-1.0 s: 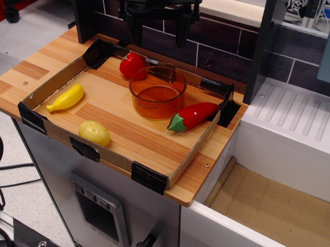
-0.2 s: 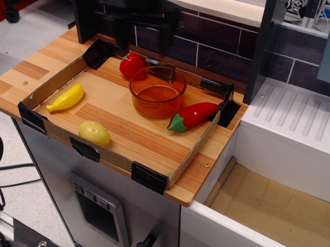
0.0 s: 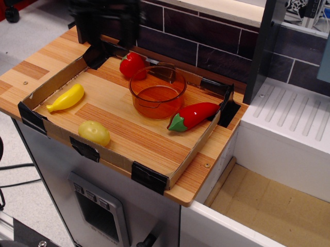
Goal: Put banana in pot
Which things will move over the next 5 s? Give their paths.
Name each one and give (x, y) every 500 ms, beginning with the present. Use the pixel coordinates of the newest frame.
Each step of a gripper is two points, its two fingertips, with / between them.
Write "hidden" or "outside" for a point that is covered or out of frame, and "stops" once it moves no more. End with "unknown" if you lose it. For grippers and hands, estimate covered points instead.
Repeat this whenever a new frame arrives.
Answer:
yellow toy banana: (68, 99) (68, 99) (68, 99) (68, 99) (69, 99) (72, 87) (92, 54) (130, 63) (146, 74) (162, 94) (162, 96)
black robot gripper: (94, 45)/(128, 49) (75, 54)/(110, 62) (56, 74)/(86, 85) (59, 94)/(89, 105) (64, 99)/(87, 110) (69, 86)/(87, 94) (90, 52)/(110, 57) (125, 64)/(147, 69) (142, 75)/(162, 80) (136, 61)/(167, 65) (126, 32)/(163, 33)

